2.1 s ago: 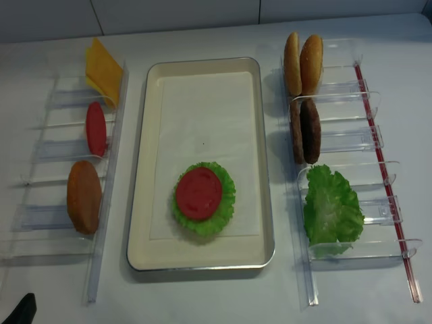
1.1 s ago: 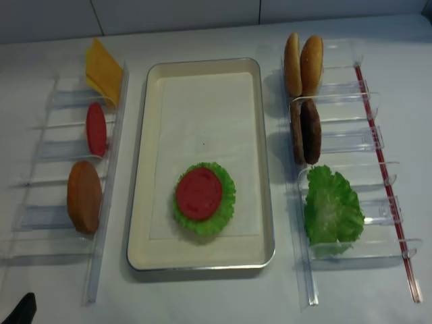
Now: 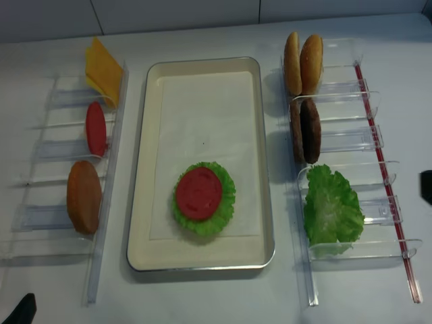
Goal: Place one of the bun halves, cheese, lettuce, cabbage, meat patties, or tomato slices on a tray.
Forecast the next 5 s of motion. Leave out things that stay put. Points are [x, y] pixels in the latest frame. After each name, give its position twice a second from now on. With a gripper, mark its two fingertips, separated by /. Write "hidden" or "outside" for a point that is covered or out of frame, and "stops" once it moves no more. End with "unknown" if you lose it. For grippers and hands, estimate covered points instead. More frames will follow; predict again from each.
brown meat patty: [297, 132] [297, 132] [297, 132] [297, 132] [297, 132] [297, 132] [297, 132] [297, 132] [298, 132] [295, 129] [282, 122]
right gripper: [421, 178]/[425, 177] [359, 139]/[364, 138] [308, 126]/[314, 127] [289, 119]/[304, 119] [283, 114]/[302, 114] [282, 119]/[302, 119] [284, 126]/[304, 125] [287, 128]/[304, 127] [291, 127]/[303, 126] [289, 122]/[299, 122] [278, 112]/[287, 112]

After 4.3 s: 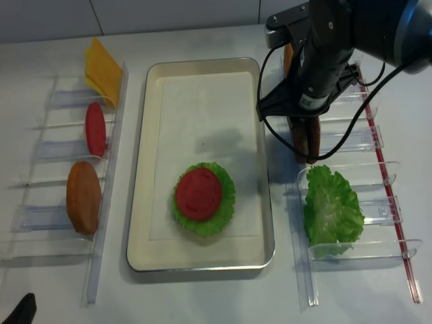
brown meat patty: [300, 132] [287, 124] [274, 117] [256, 114] [219, 124] [183, 135] [165, 169] [177, 172] [190, 172] [194, 178] [197, 184]
right gripper: [294, 125]/[303, 125] [282, 116]/[292, 116] [270, 107]/[280, 107] [254, 101]/[264, 101] [220, 109]/[229, 111] [185, 118]/[193, 120] [171, 150]/[178, 154] [184, 155]/[191, 160] [198, 155]/[204, 161] [200, 161]/[206, 167] [203, 167]/[209, 173]

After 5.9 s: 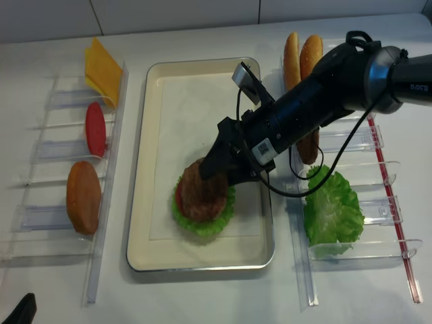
right gripper: [203, 173]/[212, 182] [202, 172]/[228, 182] [206, 146]/[235, 149] [217, 111]/[246, 109] [247, 83]/[274, 78] [278, 56]/[303, 48] [314, 60]/[339, 54] [361, 122]/[384, 115] [402, 183]/[421, 174] [419, 239]/[431, 231] outside

